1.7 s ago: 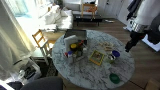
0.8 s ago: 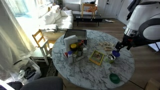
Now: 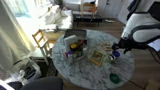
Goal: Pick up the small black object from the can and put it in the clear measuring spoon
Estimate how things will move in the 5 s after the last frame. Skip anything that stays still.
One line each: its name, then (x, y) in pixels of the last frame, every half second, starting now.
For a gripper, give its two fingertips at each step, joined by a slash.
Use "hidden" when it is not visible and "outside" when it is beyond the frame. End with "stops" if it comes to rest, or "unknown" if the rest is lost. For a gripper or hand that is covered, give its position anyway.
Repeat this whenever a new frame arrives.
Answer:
gripper: (124, 53)/(114, 52) (123, 57)/(115, 55) (117, 59)/(112, 57) (114, 58)/(110, 55) (112, 58)/(109, 56) (112, 59)/(109, 57) (111, 59)/(109, 57) (111, 59)/(109, 57) stops

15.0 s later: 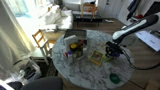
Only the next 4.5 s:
small black object: hidden hidden hidden (108, 53) (108, 57) (109, 60) (110, 64) (110, 64) (108, 66) (108, 66)
gripper: (108, 58)/(106, 56) (108, 57)/(106, 56) (108, 57)/(107, 55) (109, 54)/(107, 53) (112, 60)/(110, 60) (112, 65)/(110, 64) (110, 64)/(108, 63) (110, 65)/(108, 64) (112, 64)/(106, 63) (115, 59)/(106, 57)

